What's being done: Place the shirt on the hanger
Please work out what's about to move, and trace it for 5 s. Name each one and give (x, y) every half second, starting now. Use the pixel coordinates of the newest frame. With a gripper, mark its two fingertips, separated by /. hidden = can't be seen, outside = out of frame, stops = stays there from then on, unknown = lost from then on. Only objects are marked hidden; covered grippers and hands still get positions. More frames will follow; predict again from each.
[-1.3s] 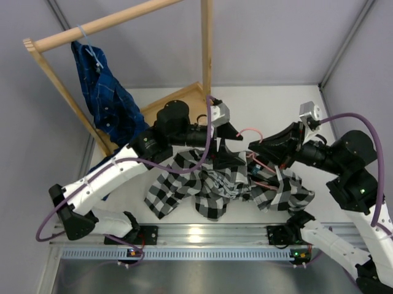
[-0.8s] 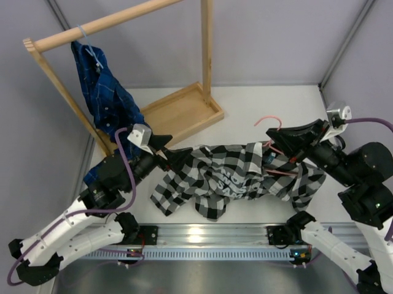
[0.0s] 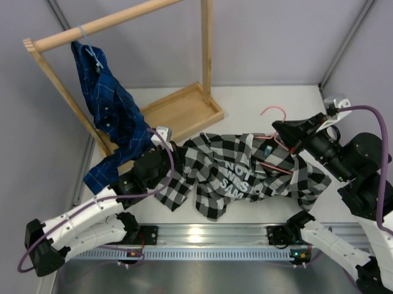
black-and-white checked shirt: (238, 170) (244, 165) (250, 162) (252, 162) (251, 163) (250, 167) (249, 170) (247, 172) (241, 176) (236, 180) (238, 182)
pink hanger: (276, 146) (282, 138) (281, 135) (281, 132) (279, 130) (274, 135) (270, 141) (265, 146) (257, 154) (249, 161) (247, 161)
robot's left gripper: (186, 147)/(186, 147) (186, 143)/(199, 147) (222, 121)/(229, 150) (218, 151)/(220, 177) (187, 129)/(203, 150) (241, 124)/(242, 151) (238, 133)/(234, 153) (238, 145)/(238, 146) (231, 153)/(231, 154) (223, 160)/(223, 161) (222, 160)/(222, 160)
robot's right gripper: (274, 122)/(274, 121) (286, 117)/(286, 117) (285, 113)/(286, 113) (288, 112)/(289, 112) (285, 107)/(286, 106) (273, 115)/(273, 115) (268, 124)/(269, 123) (264, 123)/(264, 123) (270, 159)/(285, 140) (273, 190)/(281, 170) (271, 178)/(271, 177)

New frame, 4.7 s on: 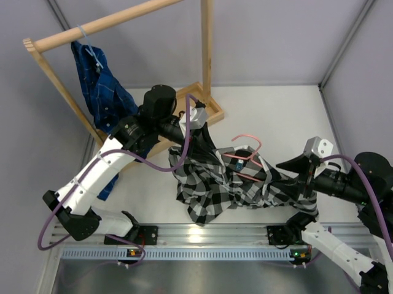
black-and-white checked shirt: (238, 182) (238, 181) (241, 175) (232, 159) (220, 140) (208, 121) (190, 91) (181, 82) (180, 93) stops
pink hanger: (247, 164) (247, 159) (250, 143) (235, 124) (216, 105) (197, 85) (179, 46) (170, 29) (167, 36) stops
robot's left gripper: (222, 161)/(222, 162) (223, 155)/(223, 156) (213, 110)/(223, 134) (138, 129)/(158, 147) (151, 164)/(167, 181) (149, 164)/(166, 178) (133, 158)/(154, 165) (130, 158)/(151, 165) (106, 159)/(130, 157) (95, 164)/(118, 156) (103, 160)/(128, 158)
robot's right gripper: (269, 181)/(275, 166) (271, 177)/(271, 176) (274, 165)/(274, 165) (268, 119)/(269, 118) (241, 49)/(242, 49) (208, 100)/(209, 100) (191, 57)/(192, 57) (175, 59)/(176, 59) (181, 78)/(199, 70) (273, 137)/(300, 135) (298, 152)/(328, 154)

